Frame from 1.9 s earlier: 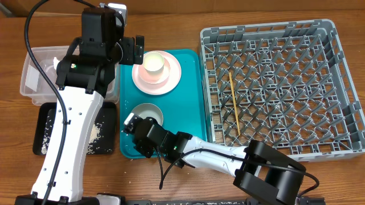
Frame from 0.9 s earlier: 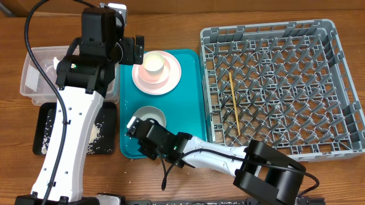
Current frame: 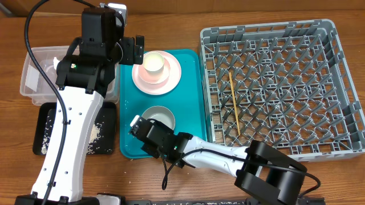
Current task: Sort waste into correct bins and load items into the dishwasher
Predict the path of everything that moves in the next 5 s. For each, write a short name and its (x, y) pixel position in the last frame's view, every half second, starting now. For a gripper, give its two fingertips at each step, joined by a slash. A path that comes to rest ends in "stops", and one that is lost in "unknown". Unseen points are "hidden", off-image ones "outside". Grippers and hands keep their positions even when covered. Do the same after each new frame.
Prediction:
grey bowl: (158, 121) (172, 108) (196, 103) (222, 117) (233, 127) (242, 133) (250, 139) (252, 142) stops
robot's right gripper: (147, 134)/(147, 134) (153, 118)/(153, 118) (193, 97)/(193, 97) (216, 108)/(216, 108) (232, 115)/(232, 115) (233, 116)/(234, 116) (239, 114)/(240, 115) (244, 114)/(247, 116) (245, 92)/(252, 97) (254, 127)/(255, 127) (258, 143)/(258, 143)

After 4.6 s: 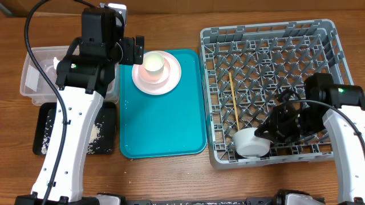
robot's right gripper: (255, 135)/(255, 135) (258, 145)/(258, 145) (257, 144)/(257, 144) (260, 138)/(260, 138) (251, 114)/(259, 119) (245, 97)/(265, 105) (245, 97)/(265, 105) (245, 97)/(265, 105) (245, 97)/(265, 105) (246, 95)/(265, 104) (243, 95)/(260, 105)

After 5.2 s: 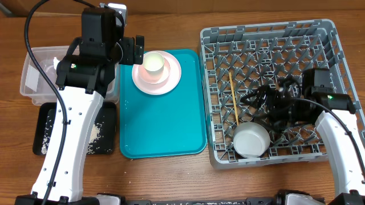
robot's left gripper: (103, 39)/(138, 42) (103, 39)/(138, 43) (103, 39)/(138, 43) (103, 39)/(138, 42) (98, 12)/(135, 14) (30, 25)/(69, 16) (36, 40)/(74, 33) stops
robot's right gripper: (240, 102)/(254, 119) (246, 107)/(256, 116) (248, 75)/(265, 79) (188, 50)/(205, 48) (165, 53)/(180, 50) (141, 72)/(154, 63) (141, 68)/(151, 59) (142, 74)/(151, 66) (148, 77)/(153, 72) (151, 78)/(156, 73) (154, 76)/(158, 72)

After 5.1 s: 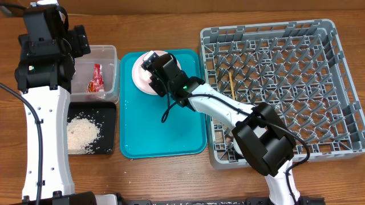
white cup: hidden (153, 63) (171, 61) (202, 94) (217, 101) (226, 101) (226, 100) (227, 100) (229, 101) (231, 101) (238, 100)
robot's right gripper: (155, 75)/(157, 72) (155, 71)/(155, 71) (174, 68)/(174, 68) (203, 99)/(203, 99) (218, 93)/(218, 93) (227, 97)/(227, 97) (226, 98)/(226, 98) (232, 96)/(233, 96) (234, 93)/(236, 94) (239, 91)/(241, 91) (249, 94)/(255, 95)

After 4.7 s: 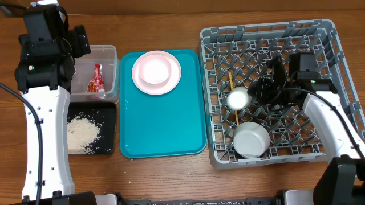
small pink bowl: (155, 70) (155, 70) (155, 70) (155, 70) (155, 70) (155, 70) (155, 70) (155, 70) (155, 70) (157, 64) (177, 52)
robot's right gripper: (248, 93)/(251, 93) (247, 76)/(254, 78) (179, 57)/(188, 53) (141, 85)/(154, 73) (148, 92)/(159, 81) (153, 84)/(162, 75) (149, 86)/(156, 75) (148, 87)/(154, 76) (150, 86)/(152, 82) (149, 81)/(149, 81) (169, 55)/(169, 55)

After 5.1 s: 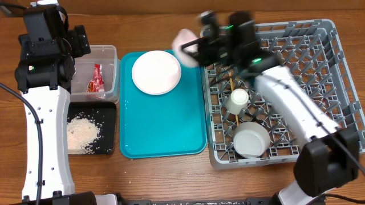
small pink bowl: (186, 48) (217, 46) (227, 51) (221, 61) (216, 71) (225, 74) (229, 77) stops
robot's right gripper: (184, 47)/(185, 47) (232, 34)/(232, 34) (221, 44)/(221, 45) (215, 54)/(215, 54) (215, 58)/(215, 58) (229, 57)/(230, 59) (237, 53)/(239, 59) (206, 65)/(210, 69) (152, 97)/(161, 93) (150, 83)/(156, 80) (158, 91)/(158, 91)

